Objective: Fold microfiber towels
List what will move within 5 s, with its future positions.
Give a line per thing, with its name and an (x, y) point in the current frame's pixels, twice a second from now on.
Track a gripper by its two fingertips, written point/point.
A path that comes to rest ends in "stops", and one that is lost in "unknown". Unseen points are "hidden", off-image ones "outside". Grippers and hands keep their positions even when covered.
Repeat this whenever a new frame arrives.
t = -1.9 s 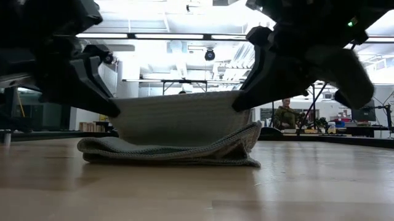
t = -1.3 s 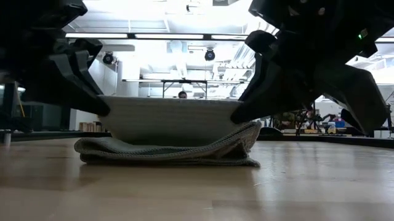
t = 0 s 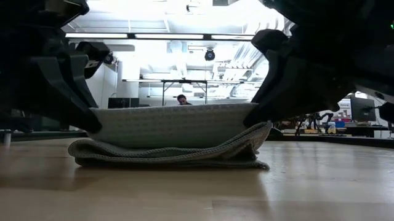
gray microfiber towel: (172, 138) (172, 140) (169, 145) (167, 150) stops
robot's left gripper: (98, 113)/(98, 113) (91, 122)/(91, 122) (85, 127)/(81, 129) (90, 124)/(72, 131) (104, 116)/(63, 132) (110, 98)/(65, 110) (118, 73)/(73, 79) (119, 100)/(107, 102) (105, 126)/(100, 128) (112, 119)/(109, 120) (125, 40)/(123, 39)
robot's right gripper: (249, 123)/(249, 123) (255, 129)/(255, 128) (263, 139)/(258, 136) (277, 148)/(256, 136) (279, 154)/(253, 134) (303, 148)/(269, 128) (287, 106)/(255, 95) (235, 106)/(230, 105) (227, 128)/(227, 128) (225, 129)/(225, 129) (221, 31)/(221, 31)

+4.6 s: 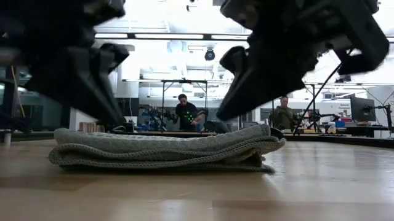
robot's left gripper: (120, 106)/(117, 107) (112, 22)/(109, 21) outside outside outside outside outside outside outside outside outside
robot's right gripper: (221, 116)/(221, 116) (224, 6)/(224, 6) outside outside outside outside outside outside outside (388, 13)/(388, 13) outside

